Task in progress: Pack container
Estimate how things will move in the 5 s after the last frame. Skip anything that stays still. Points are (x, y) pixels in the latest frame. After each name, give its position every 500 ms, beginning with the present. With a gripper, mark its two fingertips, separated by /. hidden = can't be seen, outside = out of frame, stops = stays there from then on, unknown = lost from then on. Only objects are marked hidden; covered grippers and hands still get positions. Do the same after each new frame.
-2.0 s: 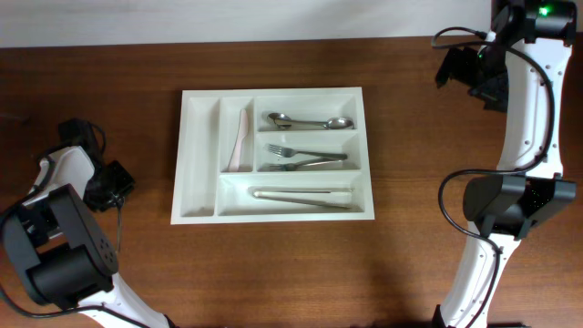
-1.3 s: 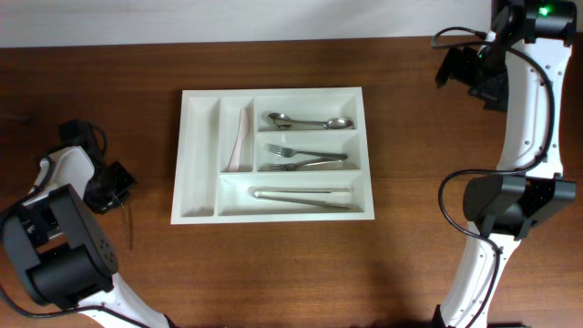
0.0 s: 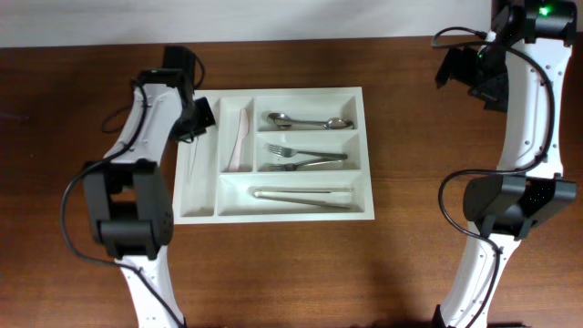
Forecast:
small metal teaspoon: (193, 153) (200, 155) (206, 156) stops
left gripper: (198, 136)/(192, 138) (198, 124)/(188, 126) (198, 113)/(184, 114) (112, 93)/(97, 94) (35, 82)/(20, 82) (44, 102)/(29, 104) (44, 106)/(29, 108) (44, 110)/(29, 112) (47, 110)/(33, 112) (63, 105)/(49, 109) (69, 102)/(54, 106)

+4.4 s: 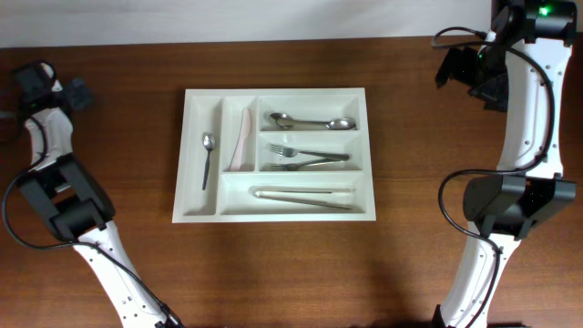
left gripper: (62, 106)/(47, 109) (68, 103)/(53, 106) (56, 108)/(42, 112) (37, 108)/(25, 112) (25, 104)/(15, 108) (13, 112)/(6, 115) (7, 124)/(2, 127) (16, 126)/(10, 128) (43, 112)/(37, 114) (67, 99)/(61, 102) (81, 93)/(76, 95)

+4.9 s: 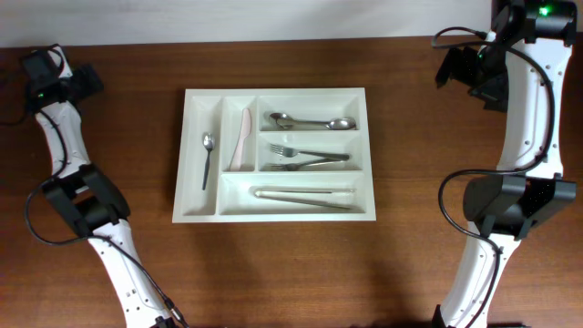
left gripper: (78, 94)/(73, 97) (93, 87)/(87, 90) (99, 86)/(94, 89) (109, 86)/(103, 88) (110, 88)/(105, 90) (108, 88)/(104, 90) (107, 87)/(102, 88) (115, 87)/(111, 88) (137, 87)/(133, 88) (159, 87)/(154, 87) (178, 92)/(174, 92)

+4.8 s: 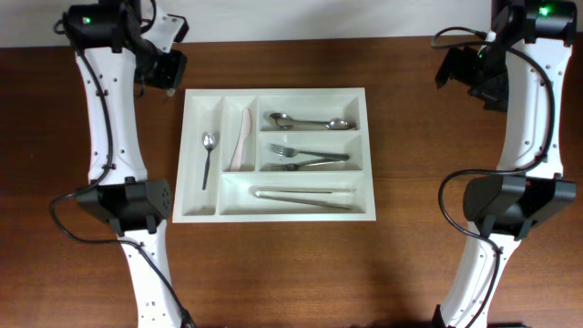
small metal teaspoon: (169, 87) (182, 102) (195, 116) (205, 128) (204, 128) (202, 128) (204, 150) (209, 171) stops
left gripper: (172, 87)/(168, 87) (187, 101)/(183, 101) (203, 115)/(198, 116) (215, 127)/(210, 127) (213, 126)/(208, 127) (211, 126)/(206, 127) (219, 130)/(199, 129) (219, 120)/(197, 120) (199, 94)/(177, 95) (162, 73)/(138, 73) (161, 68)/(137, 68)

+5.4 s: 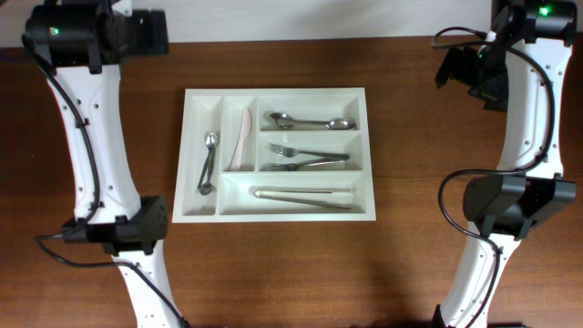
left gripper: (164, 50)/(137, 52) (164, 35)/(126, 41) (182, 128)/(114, 128) (187, 166)/(125, 167) (192, 203)/(137, 205) (193, 206)/(138, 209) stops
right gripper: (438, 87)/(486, 108) (438, 87)/(486, 108) (438, 87)/(486, 108) (438, 87)/(486, 108) (438, 87)/(486, 108) (438, 87)/(486, 108) (438, 87)/(486, 108) (429, 85)/(478, 105) (428, 99)/(483, 115) (430, 146)/(486, 155) (421, 185)/(475, 188)

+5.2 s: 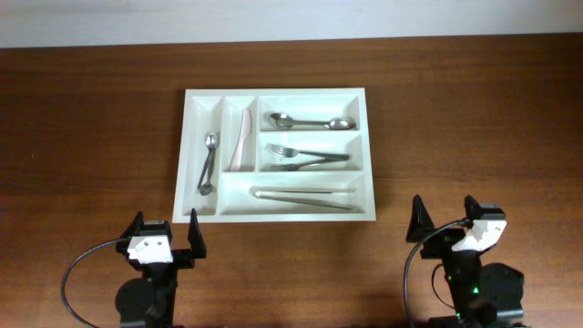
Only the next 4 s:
right gripper: (416, 195)/(469, 196) (407, 206)/(457, 207) (404, 211)/(454, 212) stops

